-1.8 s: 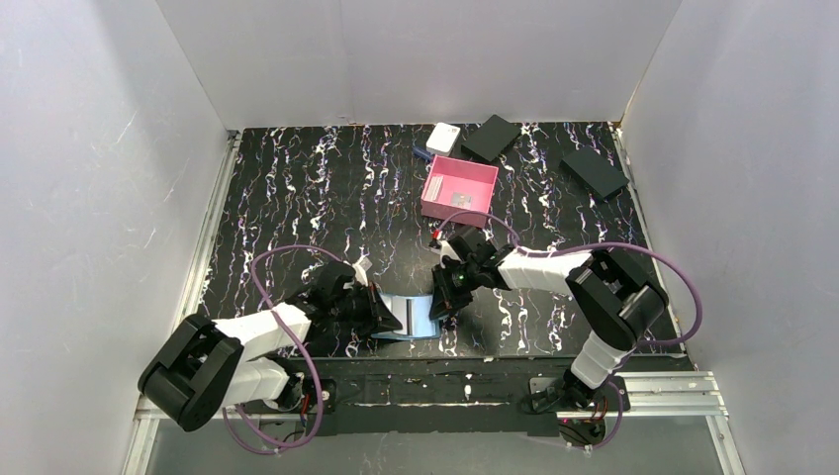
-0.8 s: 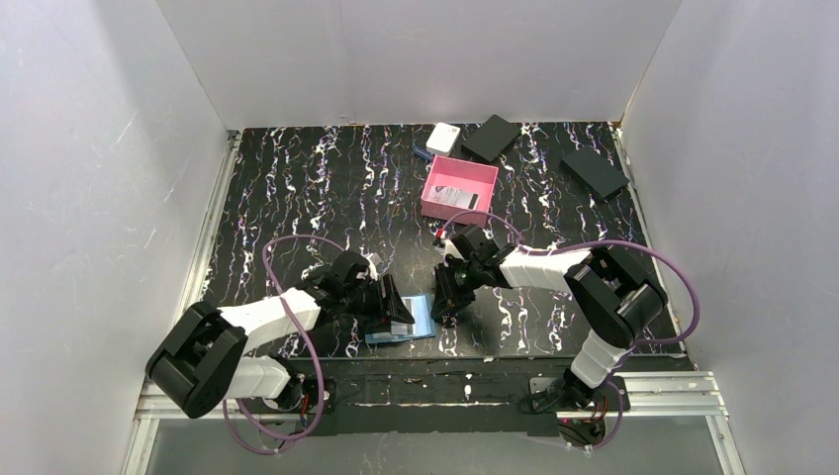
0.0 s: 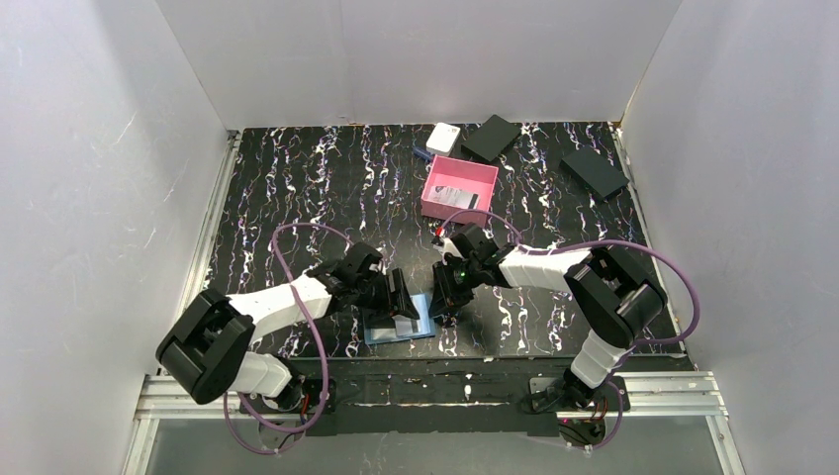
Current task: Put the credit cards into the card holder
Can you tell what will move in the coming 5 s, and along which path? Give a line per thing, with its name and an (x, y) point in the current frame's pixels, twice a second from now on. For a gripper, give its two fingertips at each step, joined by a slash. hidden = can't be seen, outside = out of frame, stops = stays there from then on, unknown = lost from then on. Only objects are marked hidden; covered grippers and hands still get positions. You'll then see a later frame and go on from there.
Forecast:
robot's left gripper: (399, 324)/(417, 318) (399, 323)/(421, 320) (394, 312)/(418, 310) (403, 308)/(425, 307) (398, 310)/(421, 308) (406, 315)/(409, 315) (405, 320)/(406, 320) (402, 325)/(402, 325) (403, 325)/(403, 325) (402, 325)/(402, 325) (388, 312)/(390, 312)
robot's right gripper: (429, 313)/(433, 313) (428, 314)/(432, 313) (427, 313)/(431, 313) (425, 313)/(429, 313) (424, 311)/(432, 310) (422, 307)/(425, 307) (419, 309)/(422, 309) (418, 312)/(424, 312) (416, 314)/(423, 314) (411, 317)/(417, 317) (394, 317)/(402, 317)

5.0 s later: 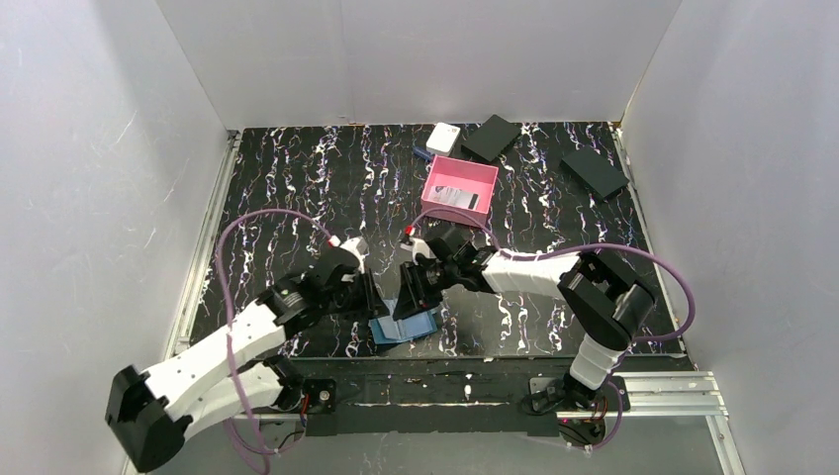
robot's left gripper: (386, 311)/(388, 311) (357, 309)/(364, 309) (368, 308)/(375, 307) (369, 311)/(383, 309) (373, 314)/(390, 311) stops
robot's right gripper: (392, 318)/(401, 317) (376, 333)/(387, 331) (384, 319)/(396, 316) (406, 242)/(430, 242) (428, 177)/(456, 183) (436, 188)/(461, 193) (447, 193)/(455, 194) (452, 191)/(452, 191) (457, 173)/(457, 173) (442, 183)/(464, 189) (444, 189)/(457, 190)

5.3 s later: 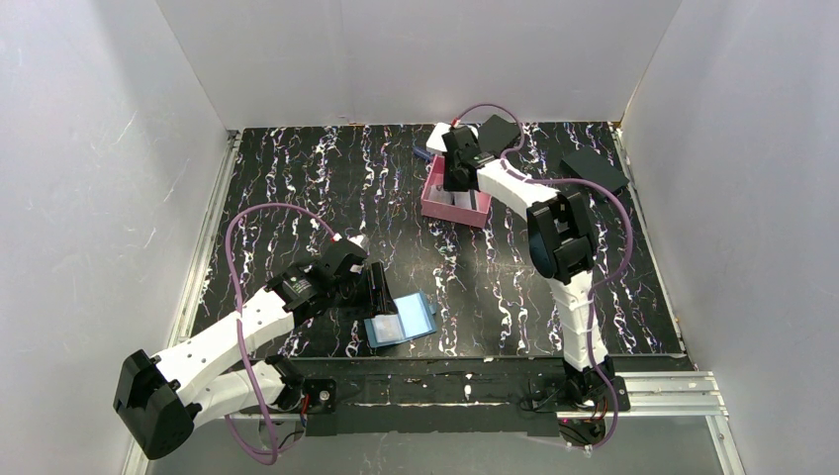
white printed credit card: (448, 196) (447, 193) (446, 190) (449, 163) (435, 172) (402, 204) (401, 217) (404, 230) (408, 263) (412, 298) (414, 318)
robot's left gripper: (377, 313)/(395, 311) (378, 313)/(396, 310) (379, 313)/(397, 310) (371, 290)/(393, 281) (385, 239)/(398, 225) (393, 215)/(400, 203) (390, 217)/(390, 217) (378, 249)/(387, 238) (380, 313)/(383, 310) (381, 320)/(383, 319) (375, 330)/(375, 330)
robot's right gripper: (450, 187)/(451, 187) (449, 175)/(449, 175) (456, 178)/(456, 178) (461, 144)/(461, 144) (446, 164)/(446, 164) (407, 184)/(407, 184) (401, 206)/(403, 216) (406, 236)/(406, 236) (420, 305)/(420, 305) (418, 318)/(418, 318) (417, 322)/(417, 322)

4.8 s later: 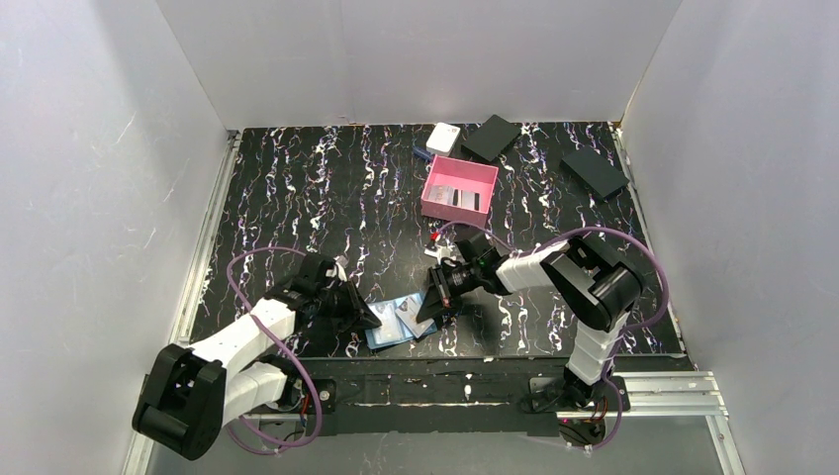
robot's right gripper: (417, 320)/(417, 320) (416, 323)/(416, 323) (415, 326)/(415, 326) (416, 329)/(416, 329) (417, 328)/(417, 328) (417, 329)/(417, 329) (408, 326)/(408, 326) (399, 318)/(399, 318) (397, 319)/(397, 319) (400, 314)/(409, 311) (399, 316)/(416, 307)

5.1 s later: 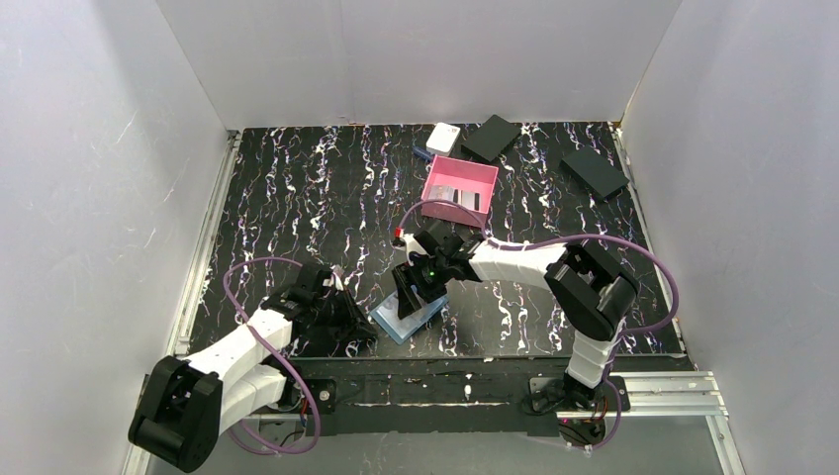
blue card holder: (409, 311) (413, 310) (409, 311) (416, 309) (422, 307) (427, 302) stops
grey card with black stripe: (396, 319) (400, 318) (396, 319) (403, 318) (410, 316) (415, 311) (417, 309) stops
white printed credit card: (418, 306) (422, 303) (418, 306) (424, 303) (430, 300) (435, 296) (437, 293) stops
robot's left gripper: (377, 333)/(377, 333) (385, 333)/(385, 333) (385, 332)/(385, 332) (385, 335)/(385, 335) (386, 336)/(386, 336) (389, 333)/(389, 333) (402, 329)/(402, 329) (400, 325)/(414, 312) (402, 312)/(412, 300) (409, 306)/(410, 305) (409, 307)/(409, 307)
robot's right gripper: (399, 315)/(417, 306) (402, 314)/(419, 304) (399, 314)/(416, 307) (402, 315)/(422, 305) (406, 314)/(429, 301) (410, 309)/(436, 296) (413, 305)/(438, 293) (418, 296)/(436, 293) (420, 294)/(436, 293) stops

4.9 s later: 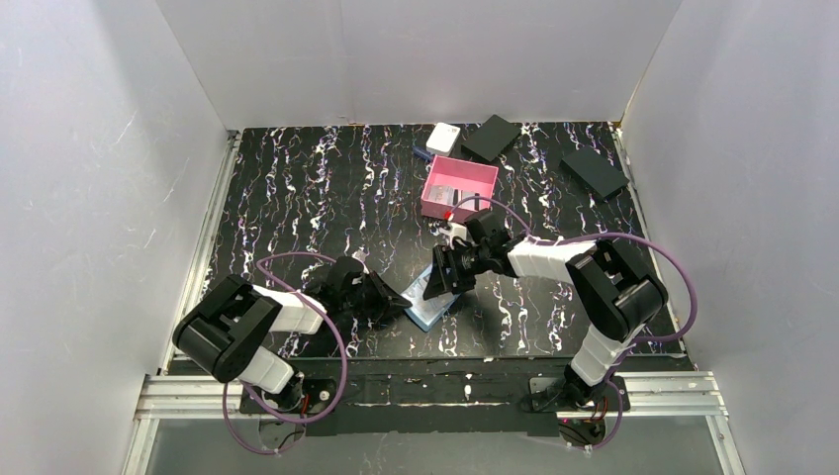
robot's right gripper: (424, 296)/(439, 296) (436, 295)/(440, 295) (443, 290)/(443, 290) (440, 291)/(440, 291) (441, 296)/(441, 296) (439, 300)/(439, 300) (436, 303)/(436, 303) (436, 303)/(436, 303) (429, 304)/(439, 304) (432, 304)/(442, 303) (437, 306)/(438, 306)

